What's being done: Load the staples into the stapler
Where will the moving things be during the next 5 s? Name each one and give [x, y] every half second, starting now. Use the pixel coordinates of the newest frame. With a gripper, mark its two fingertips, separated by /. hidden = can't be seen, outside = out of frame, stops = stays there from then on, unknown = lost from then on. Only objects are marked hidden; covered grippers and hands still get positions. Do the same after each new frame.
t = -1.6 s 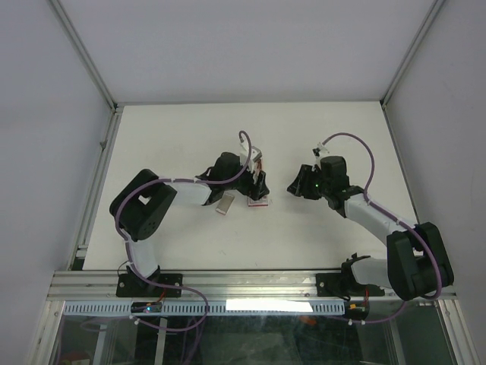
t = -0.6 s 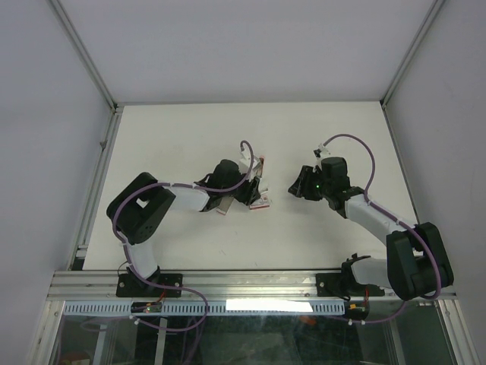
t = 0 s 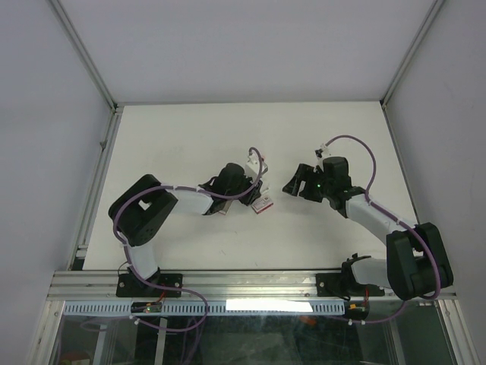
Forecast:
white stapler: [261, 190] [267, 192] [271, 194] [271, 194] [274, 195] hidden hidden hidden hidden hidden [187, 172]
robot's left gripper: [256, 190]/[260, 195] [262, 189]/[267, 194] [267, 191]/[271, 197] [268, 191]/[272, 196] [268, 193]/[272, 198] [264, 191]/[269, 196] [196, 164]/[203, 164] [183, 174]/[190, 173] [177, 174]/[199, 169] [243, 160]/[263, 164] [259, 153]/[274, 159]
robot's right gripper: [284, 189]/[299, 193] [274, 184]/[286, 195] [271, 183]/[280, 194] [274, 187]/[275, 188] [270, 183]/[278, 192] [273, 181]/[284, 188] [289, 177]/[305, 182] [290, 178]/[307, 184] [292, 179]/[309, 184] stops

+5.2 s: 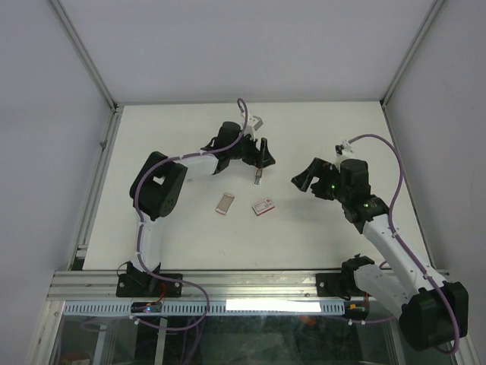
pink stapler: [260, 170] [261, 173] [260, 177] [251, 178] [242, 179] [235, 179] [235, 179] [236, 179] hidden hidden hidden
robot's left gripper: [262, 155]/[275, 161] [265, 163]/[272, 166] [261, 166]/[266, 168] [249, 167]/[253, 169] [227, 169]/[232, 169] [224, 171]/[238, 169] [228, 167]/[236, 168] [231, 168]/[236, 169] [236, 173]/[241, 176] [240, 181]/[253, 189] [244, 168]/[263, 179]

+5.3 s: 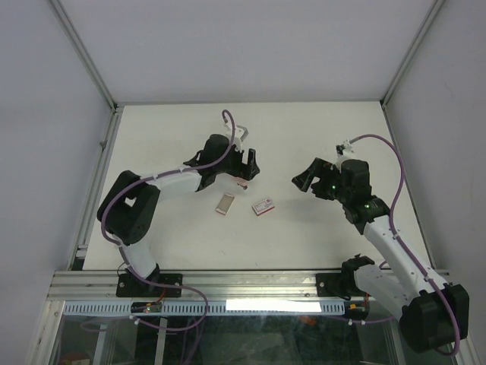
pink stapler: [239, 182] [239, 183] hidden [245, 186] [245, 188] [253, 190] [263, 192] [266, 195] stops
robot's left gripper: [241, 163]/[260, 171] [241, 174]/[257, 178] [240, 183]/[254, 188] [238, 189]/[251, 196] [238, 192]/[246, 199] [244, 197]/[248, 200] [259, 194]/[263, 199] [263, 197]/[267, 202] stops
robot's right gripper: [294, 179]/[311, 184] [294, 179]/[311, 185] [294, 179]/[311, 185] [294, 179]/[311, 184] [294, 179]/[311, 184] [284, 180]/[300, 186] [270, 185]/[280, 192] [264, 191]/[274, 197] [267, 191]/[271, 193] [264, 187]/[273, 192] [267, 188]/[272, 191]

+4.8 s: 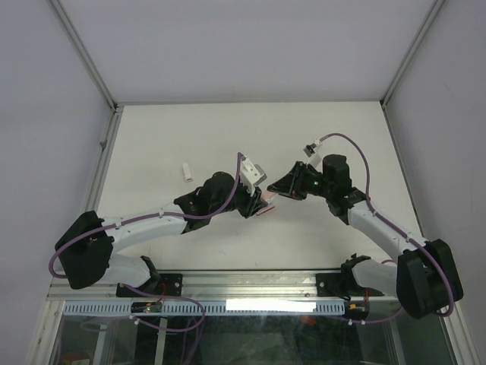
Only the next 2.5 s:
pink stapler: [267, 196] [266, 193] hidden hidden hidden [202, 170]
robot's left gripper: [263, 198]/[267, 203] [261, 197]/[266, 201] [202, 168]/[208, 168] [196, 173]/[202, 173] [194, 173]/[214, 171] [144, 167]/[163, 156]
robot's right gripper: [269, 188]/[271, 190] [268, 183]/[281, 187] [288, 176]/[308, 180] [289, 177]/[308, 181] [287, 178]/[307, 182] [322, 162]/[343, 170]

